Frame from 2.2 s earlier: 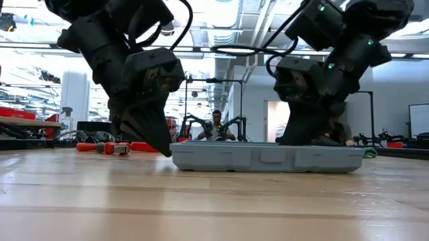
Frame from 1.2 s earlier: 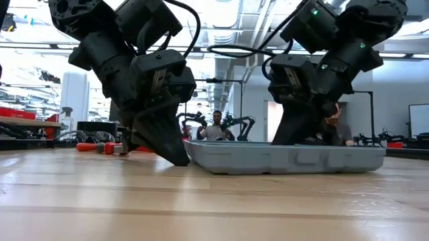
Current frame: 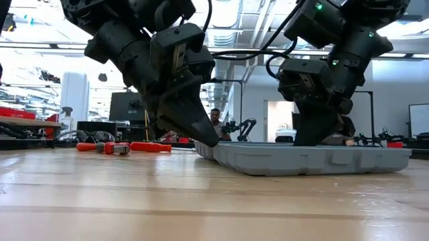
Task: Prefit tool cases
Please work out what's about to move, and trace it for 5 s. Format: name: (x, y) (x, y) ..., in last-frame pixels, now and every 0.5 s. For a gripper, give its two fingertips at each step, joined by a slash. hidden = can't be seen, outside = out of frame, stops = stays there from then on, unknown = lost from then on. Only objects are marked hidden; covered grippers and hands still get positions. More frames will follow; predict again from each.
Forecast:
gray plastic tool case: (299, 158) (302, 135) (305, 160) (304, 160) (302, 160) (302, 160) (304, 160) (303, 160) (301, 160) (295, 159) (290, 159)
left gripper: (212, 147)/(218, 142) (209, 149)/(214, 145) (221, 137)/(227, 133) (225, 142)/(231, 138) (229, 147)/(235, 144) (231, 149)/(237, 146) (231, 149)/(237, 146) (226, 142)/(232, 138) (205, 114)/(210, 110) (196, 115)/(201, 111) (197, 114)/(202, 110)
right gripper: (296, 151)/(293, 148) (294, 123)/(291, 119) (298, 151)/(294, 148) (307, 149)/(303, 146) (316, 147)/(313, 145) (314, 146)/(310, 143) (304, 147)/(301, 143) (298, 150)/(294, 147) (296, 147)/(292, 143) (295, 143)/(291, 139) (291, 150)/(287, 147)

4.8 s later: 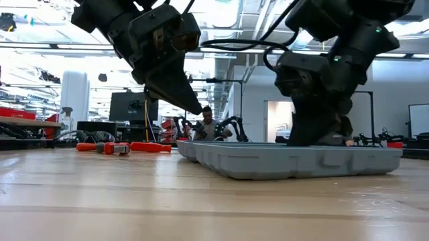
gray plastic tool case: (288, 159) (292, 159) (290, 159) (291, 159) (288, 158) (276, 157) (255, 157) (253, 156) (246, 157) (238, 157) (246, 159)
left gripper: (197, 114)/(202, 110) (198, 114)/(203, 110) (226, 103)/(232, 96) (239, 132)/(246, 125) (234, 151)/(240, 148) (234, 150)/(239, 147) (225, 150)/(232, 148) (228, 150)/(234, 147) (217, 146)/(221, 144) (189, 147)/(195, 145) (192, 147)/(198, 145)
right gripper: (290, 150)/(286, 147) (293, 150)/(289, 147) (287, 130)/(282, 125) (305, 143)/(300, 139) (310, 147)/(305, 144) (301, 145)/(296, 139) (299, 142)/(293, 136) (297, 141)/(291, 134) (281, 138)/(274, 126) (253, 132)/(248, 125) (242, 147)/(237, 143)

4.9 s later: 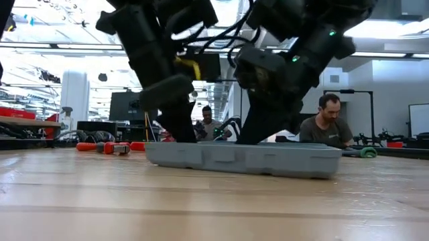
gray plastic tool case: (244, 159) (254, 160) (248, 159) (243, 160) (245, 160) (254, 160) (266, 161) (271, 159) (273, 156) (275, 152) (281, 155)
left gripper: (191, 148)/(197, 146) (196, 142)/(202, 139) (195, 146)/(201, 143) (202, 148)/(210, 143) (202, 148)/(214, 140) (206, 148)/(219, 141) (217, 148)/(228, 140) (224, 147)/(235, 138) (227, 145)/(238, 137) (230, 142)/(241, 135) (231, 140)/(243, 137)
right gripper: (241, 148)/(236, 144) (247, 144)/(241, 139) (242, 147)/(237, 143) (241, 146)/(236, 140) (242, 137)/(237, 130) (246, 138)/(242, 132) (255, 149)/(251, 145) (258, 149)/(254, 145) (262, 145)/(258, 141) (265, 142)/(261, 138) (265, 144)/(261, 140)

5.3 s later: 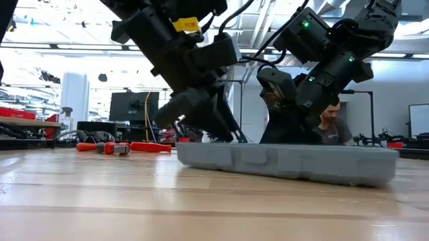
gray plastic tool case: (287, 163) (287, 163) (282, 161) (278, 161) (274, 161) stops
left gripper: (230, 141)/(244, 141) (234, 148)/(246, 143) (235, 149)/(247, 143) (232, 149)/(244, 143) (229, 148)/(241, 142) (224, 147)/(237, 141) (226, 147)/(238, 139) (226, 147)/(238, 139) (225, 147)/(237, 140) stops

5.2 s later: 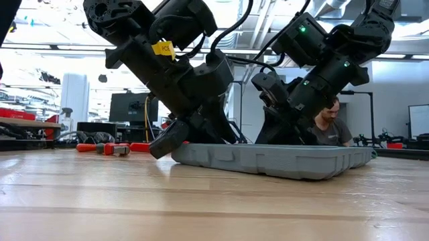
gray plastic tool case: (273, 160) (273, 161) (273, 156) (279, 159) (284, 163) (288, 165) (288, 165) (290, 165) (298, 165) (317, 163) (322, 162)
left gripper: (225, 149)/(235, 143) (228, 150)/(235, 146) (219, 143)/(225, 139) (206, 141)/(212, 137) (194, 138)/(199, 134) (185, 135)/(190, 131) (195, 130)/(199, 126) (193, 134)/(198, 130) (179, 156)/(184, 153) (186, 167)/(193, 163) (194, 169)/(202, 164)
right gripper: (258, 149)/(254, 145) (258, 149)/(254, 145) (260, 143)/(256, 140) (278, 141)/(274, 136) (296, 138)/(291, 132) (295, 129)/(288, 116) (292, 136)/(284, 121) (351, 130)/(341, 112) (345, 147)/(339, 139) (354, 153)/(349, 149) (352, 153)/(348, 149)

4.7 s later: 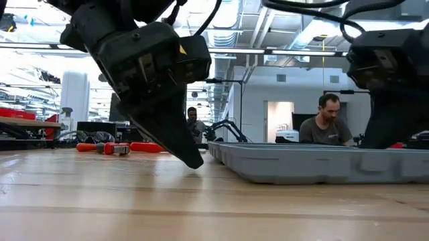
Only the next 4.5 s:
gray plastic tool case: (327, 162) (319, 161) (310, 161) (302, 160) (290, 160) (282, 159) (293, 159) (295, 162) (260, 178) (225, 194)
left gripper: (194, 169)/(202, 164) (194, 169)/(202, 164) (194, 169)/(201, 164) (194, 169)/(201, 165) (195, 168)/(205, 165) (198, 167)/(210, 165) (195, 167)/(207, 165) (193, 162)/(204, 160) (198, 138)/(207, 136) (204, 115)/(210, 111)
right gripper: (362, 153)/(357, 149) (346, 152)/(341, 149) (330, 152)/(325, 148) (314, 151)/(309, 147) (305, 150)/(301, 147) (298, 150)/(294, 146) (300, 149)/(296, 145) (298, 145)/(293, 141) (284, 134)/(280, 129) (270, 122)/(266, 116)

